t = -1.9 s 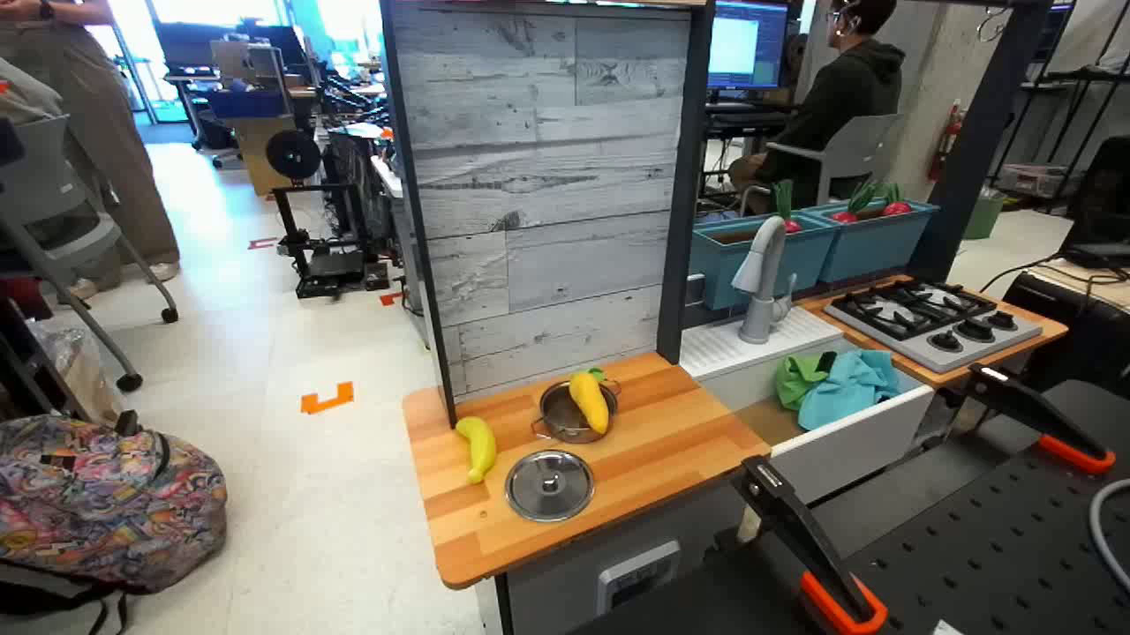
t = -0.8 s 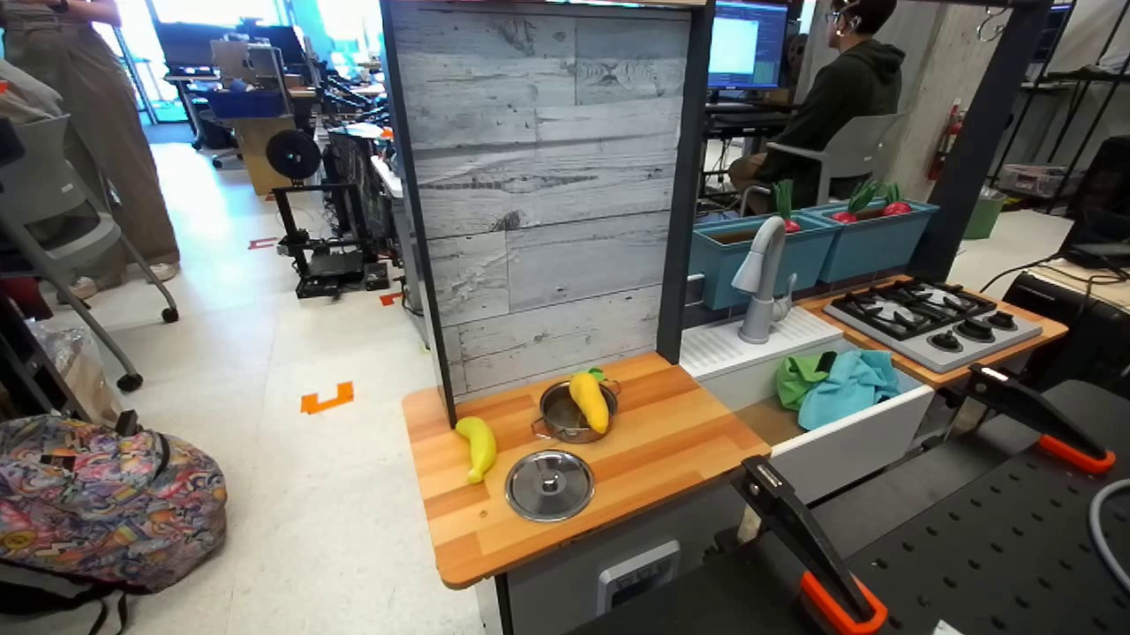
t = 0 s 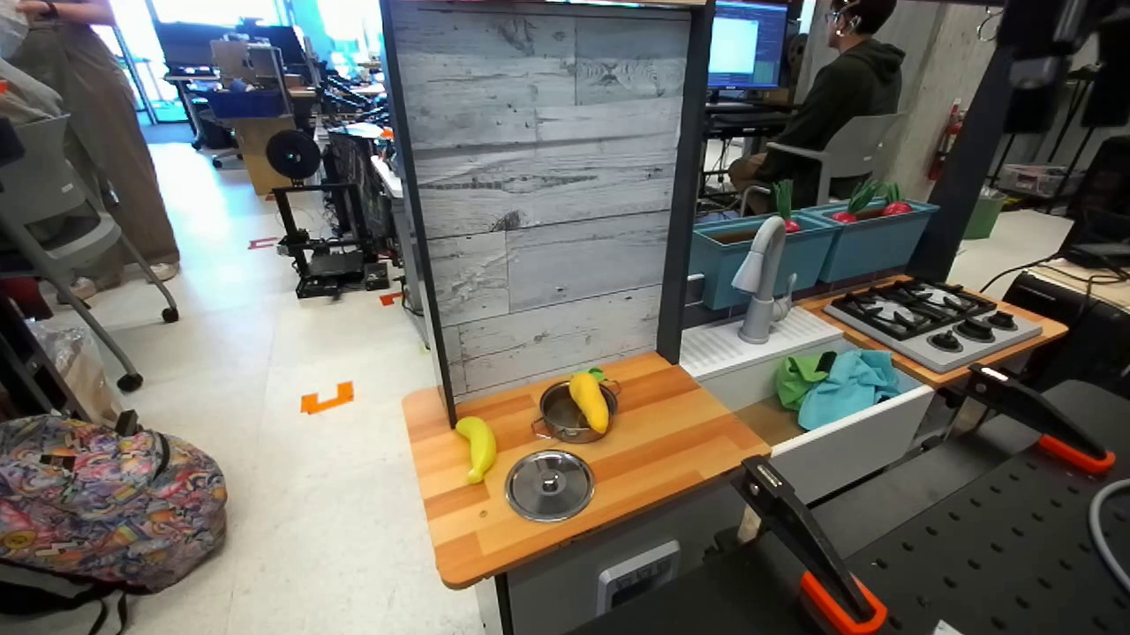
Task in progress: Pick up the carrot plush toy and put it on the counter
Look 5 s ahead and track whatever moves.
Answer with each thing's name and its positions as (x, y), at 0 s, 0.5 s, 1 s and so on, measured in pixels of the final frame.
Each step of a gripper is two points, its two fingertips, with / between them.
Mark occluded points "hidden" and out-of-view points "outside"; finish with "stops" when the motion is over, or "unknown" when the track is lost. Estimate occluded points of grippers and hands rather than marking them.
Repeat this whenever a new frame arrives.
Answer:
small steel pot: (577, 411) (577, 411) (577, 411) (577, 411) (577, 411) (577, 411) (577, 411) (576, 411) (563, 408) stops
gripper: (1101, 127)/(1031, 134) (906, 269)/(834, 278) (780, 316)/(709, 325) (715, 337)/(646, 346) (716, 340)/(647, 349) (687, 353)/(614, 356) (649, 384)/(577, 388) (640, 387)/(573, 390) (608, 399)/(579, 401) (589, 399)/(589, 399) (590, 399)/(590, 399)

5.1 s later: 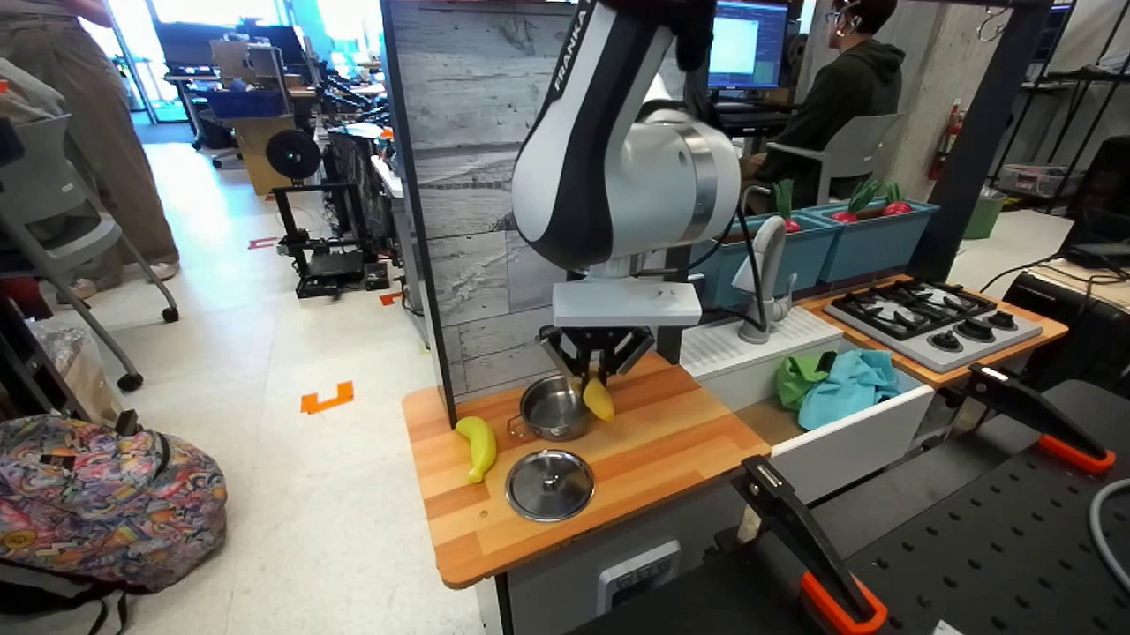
orange carrot plush toy: (597, 392) (625, 385) (627, 400) (627, 417) (614, 418) (603, 413) stops
small steel pot: (558, 409) (589, 409) (590, 414) (588, 419) (576, 418) stops
gripper: (593, 395)/(593, 395) (621, 389)/(621, 389) (641, 406)/(641, 406) (626, 426)/(626, 426) (621, 430)/(601, 432) (640, 428)/(575, 437) (622, 410)/(554, 421) (598, 407)/(578, 410) (598, 405)/(598, 405) (605, 398)/(605, 398) (655, 380)/(633, 383)

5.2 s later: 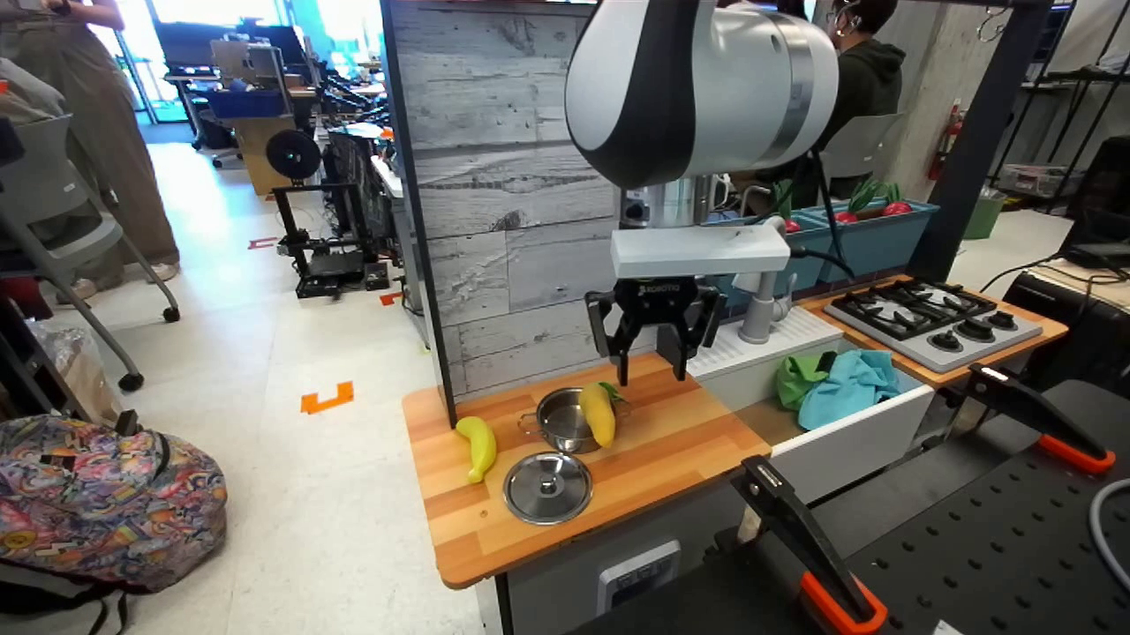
orange carrot plush toy: (600, 413) (600, 413) (603, 412) (609, 410) (607, 408) (609, 397) (645, 377) (701, 384) (718, 403) (710, 420) (710, 422)
gripper: (672, 378)/(630, 382) (672, 380)/(598, 388) (652, 395)/(589, 402) (618, 404)/(606, 406) (609, 405)/(609, 405) (599, 391)/(599, 391) (641, 368)/(641, 368) (711, 372)/(711, 372) (720, 404)/(720, 404) (721, 408)/(680, 410) (698, 406)/(629, 415)

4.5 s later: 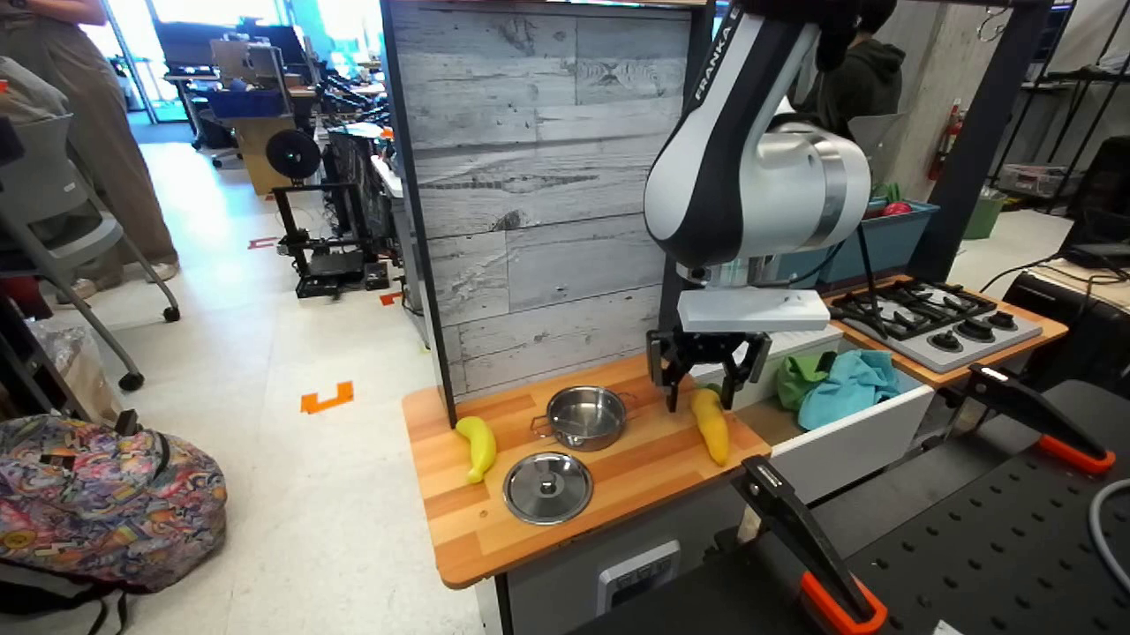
gripper: (721, 407)/(677, 409) (695, 407)/(626, 415) (672, 385)/(597, 396) (642, 383)/(620, 387) (634, 387)/(634, 387) (636, 386)/(636, 386) (641, 380)/(641, 380) (629, 382)/(629, 382) (635, 382)/(631, 385) (645, 378)/(630, 392) (646, 378)/(630, 392)

